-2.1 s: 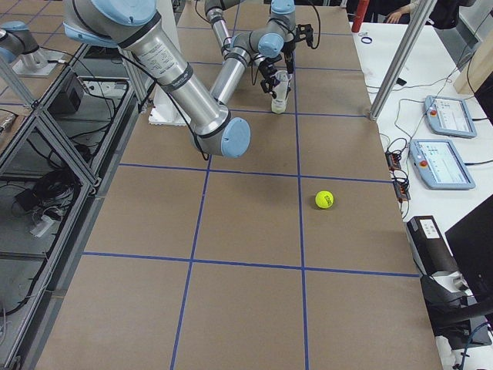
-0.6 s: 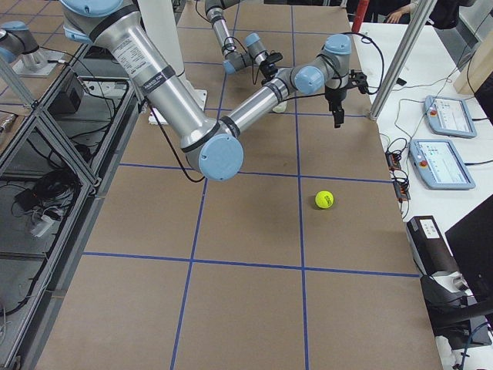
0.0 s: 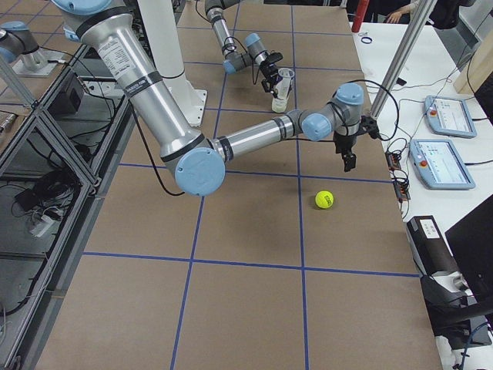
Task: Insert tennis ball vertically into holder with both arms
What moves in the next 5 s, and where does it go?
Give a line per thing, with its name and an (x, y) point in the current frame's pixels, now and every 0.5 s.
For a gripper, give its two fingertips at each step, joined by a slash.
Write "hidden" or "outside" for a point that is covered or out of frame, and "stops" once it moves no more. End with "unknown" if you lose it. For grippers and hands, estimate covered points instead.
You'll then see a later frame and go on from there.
yellow tennis ball: (324, 200) (324, 200) (324, 200) (324, 200) (324, 200) (324, 200) (328, 197) (334, 192) (340, 181) (345, 162) (342, 138)
robot's right gripper: (339, 150)/(347, 166) (333, 174)/(342, 191) (331, 184)/(339, 201) (325, 187)/(333, 204) (320, 190)/(328, 207) (318, 192)/(326, 209) (319, 195)/(325, 208) (328, 189)/(333, 202) (338, 177)/(343, 190) (341, 159)/(346, 172) (341, 132)/(345, 146)

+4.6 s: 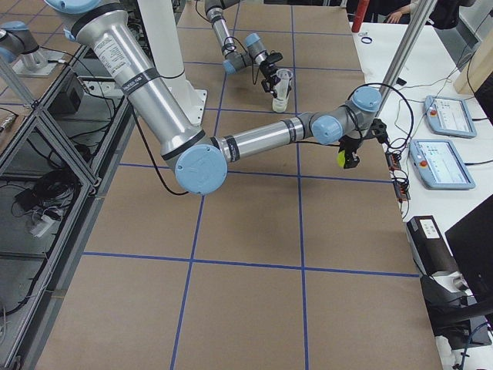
yellow tennis ball: (346, 159) (341, 134) (333, 109) (319, 84) (306, 71) (293, 65) (291, 65) stops
robot's right gripper: (341, 155)/(346, 169) (340, 129)/(344, 142) (329, 102)/(331, 116) (315, 77)/(317, 91) (300, 66)/(302, 78) (290, 62)/(292, 73) (285, 62)/(288, 73) stops

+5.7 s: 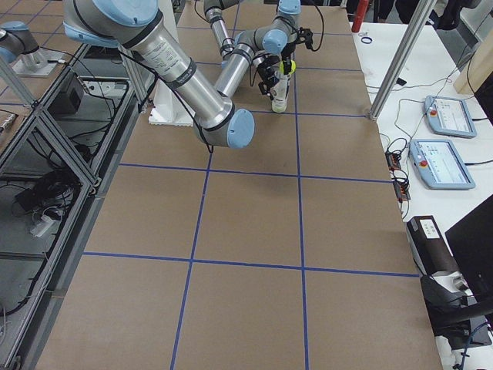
yellow tennis ball: (287, 67) (286, 68) (284, 80) (282, 90) stops
robot's left gripper: (286, 94)/(273, 100) (287, 93)/(274, 100) (287, 93)/(274, 99) (287, 93)/(274, 99) (288, 92)/(275, 99) (288, 92)/(274, 99) (286, 90)/(273, 97) (284, 89)/(271, 95) (281, 81)/(267, 86) (293, 64)/(280, 70) (307, 39)/(298, 47)
robot's right gripper: (283, 64)/(286, 75) (282, 65)/(284, 75) (281, 65)/(283, 75) (281, 61)/(284, 76) (281, 60)/(283, 75) (281, 58)/(283, 73) (285, 51)/(288, 67) (288, 50)/(290, 67) (291, 52)/(294, 69) (296, 64)/(298, 80) (309, 79)/(309, 96)

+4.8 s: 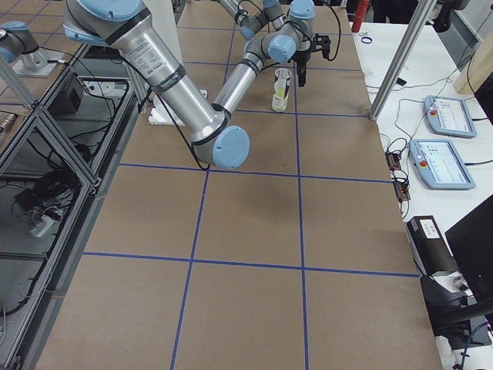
robot's left gripper: (304, 49)/(295, 56) (308, 18)/(303, 25) outside/(302, 8) outside outside outside outside outside outside stops
robot's right gripper: (305, 75)/(305, 92) (317, 89)/(315, 107) (321, 105)/(321, 123) (330, 141)/(335, 160) (324, 172)/(330, 196) (306, 205)/(310, 231) (299, 215)/(301, 242) (296, 223)/(296, 250) (293, 230)/(293, 258) (289, 234)/(288, 261) (284, 237)/(284, 265)

